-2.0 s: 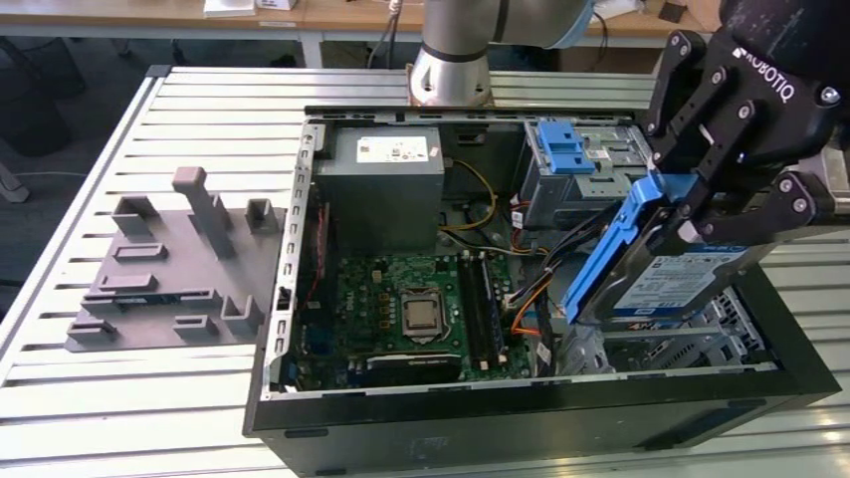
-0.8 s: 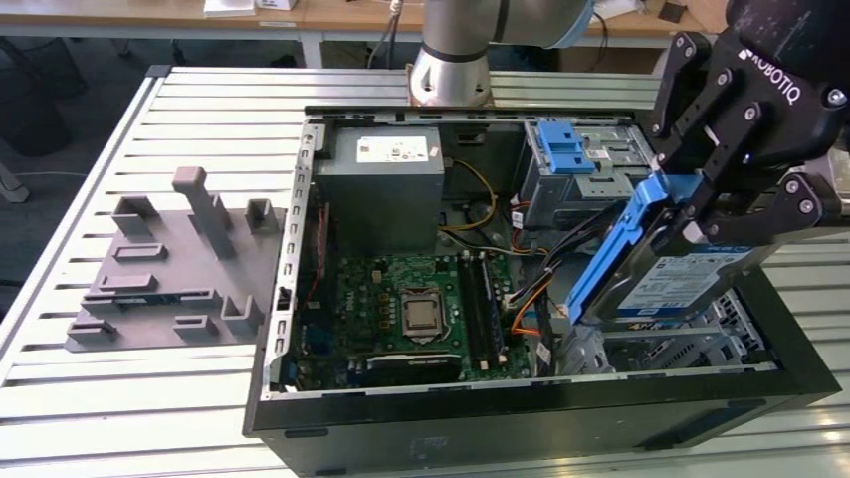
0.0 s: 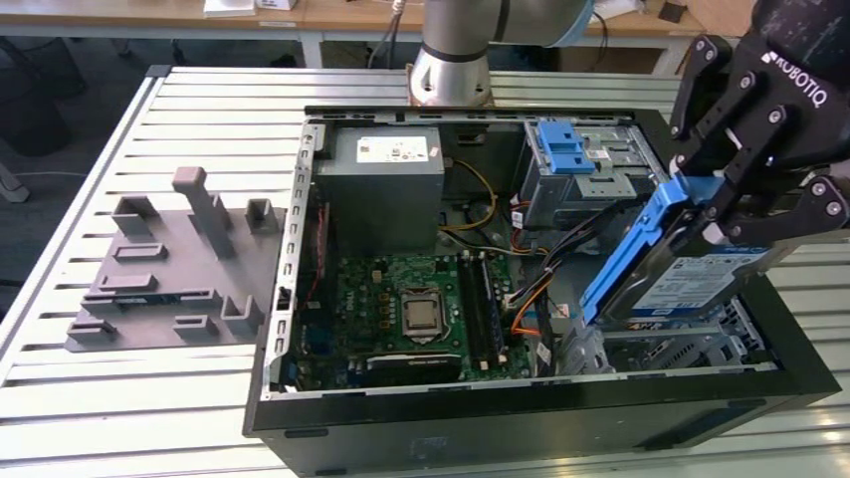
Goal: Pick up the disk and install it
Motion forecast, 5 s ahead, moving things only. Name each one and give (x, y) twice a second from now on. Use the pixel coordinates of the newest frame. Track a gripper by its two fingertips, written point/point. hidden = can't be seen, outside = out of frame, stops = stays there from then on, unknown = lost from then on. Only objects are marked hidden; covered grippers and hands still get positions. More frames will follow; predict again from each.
hard disk in blue caddy: (689, 260) (692, 263) (694, 265) (696, 267) (699, 270) (696, 272) (694, 275) (692, 277) (690, 280) stops
gripper: (665, 213)/(682, 247) (678, 214)/(696, 247) (681, 216)/(700, 249) (683, 219)/(702, 252) (681, 223)/(699, 256) (679, 227)/(697, 260) (676, 232)/(694, 265) (673, 236)/(691, 269) (671, 240)/(688, 272) stops

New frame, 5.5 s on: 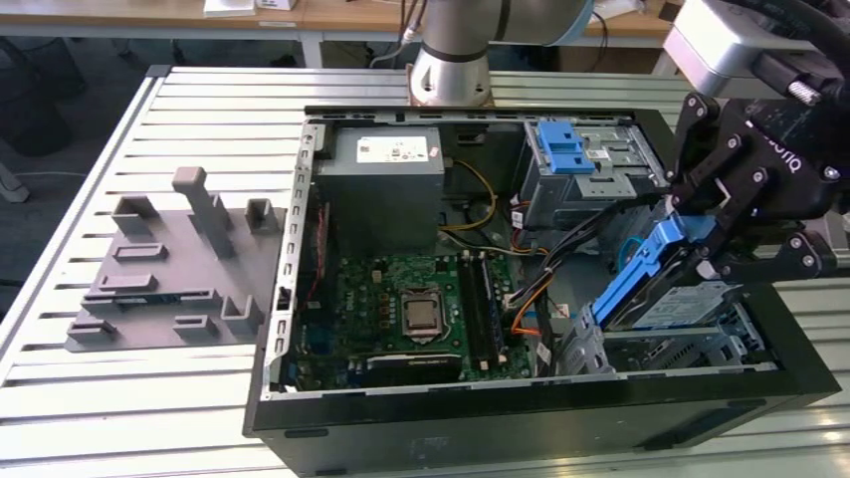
hard disk in blue caddy: (684, 287) (664, 309) (644, 330) stops
gripper: (666, 246)/(682, 278) (660, 245)/(682, 288) (655, 250)/(677, 296) (654, 270)/(664, 291) (653, 285)/(654, 288) (651, 289)/(651, 290) (650, 291)/(650, 291) (650, 291)/(650, 292) (655, 291)/(655, 292) (667, 290)/(667, 291) (682, 290)/(683, 290)

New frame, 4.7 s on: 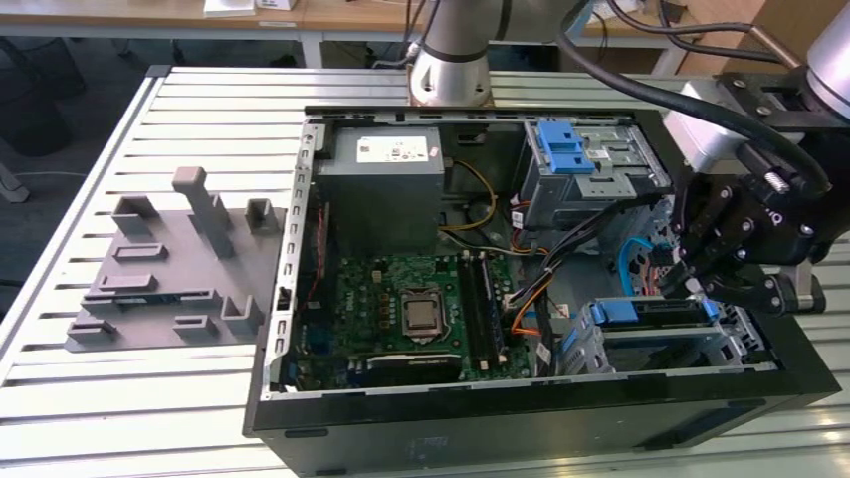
gripper: (673, 290)/(673, 291) (688, 289)/(688, 290) (701, 289)/(701, 290) (707, 285)/(707, 286) (712, 279)/(712, 280) (722, 276)/(722, 276) (727, 266)/(728, 266) (720, 257)/(721, 257) stops

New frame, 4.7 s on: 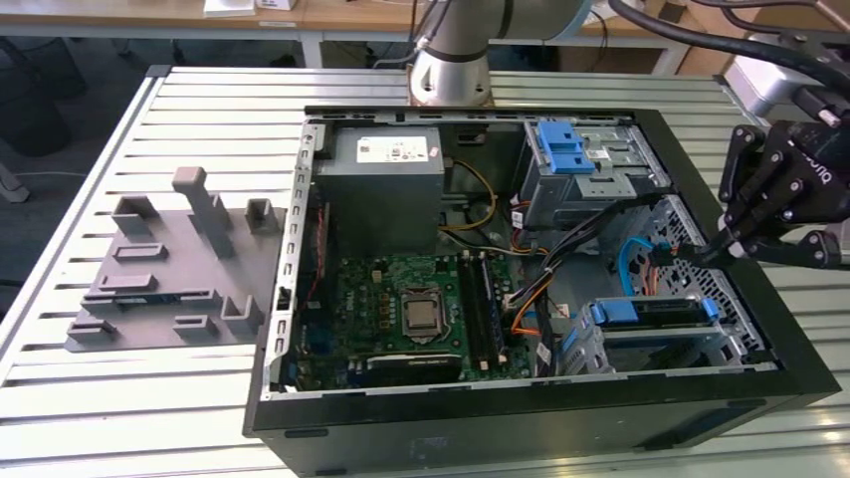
gripper: (716, 258)/(717, 258) (716, 259)/(716, 259) (714, 258)/(715, 258) (713, 257)/(713, 258) (711, 258)/(712, 258) (707, 254)/(707, 254) (700, 245)/(703, 253) (692, 237)/(696, 251) (688, 234)/(694, 254) (684, 236)/(691, 255) (681, 236)/(687, 255)

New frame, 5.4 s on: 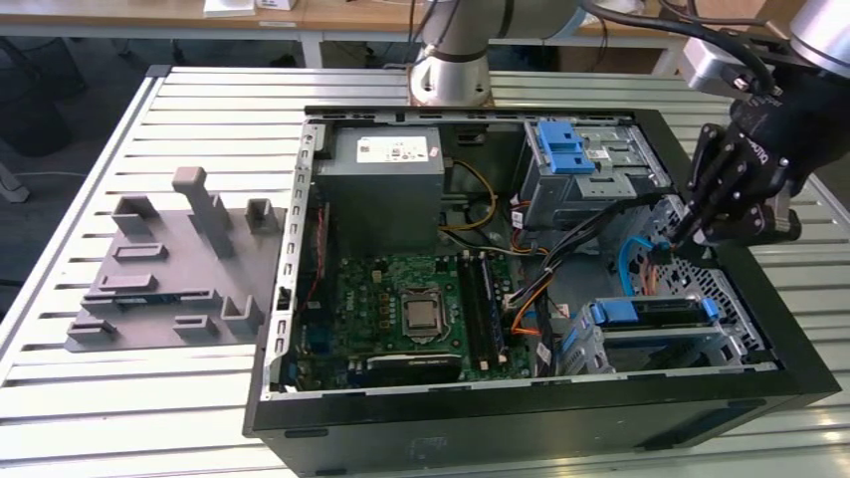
gripper: (682, 241)/(686, 253) (686, 250)/(688, 255) (681, 251)/(683, 256) (681, 251)/(684, 256) (686, 254)/(688, 259) (685, 259)/(688, 265) (685, 261)/(688, 267) (685, 265)/(688, 270) (683, 269)/(686, 274) (684, 274)/(688, 280) (686, 277)/(689, 283)

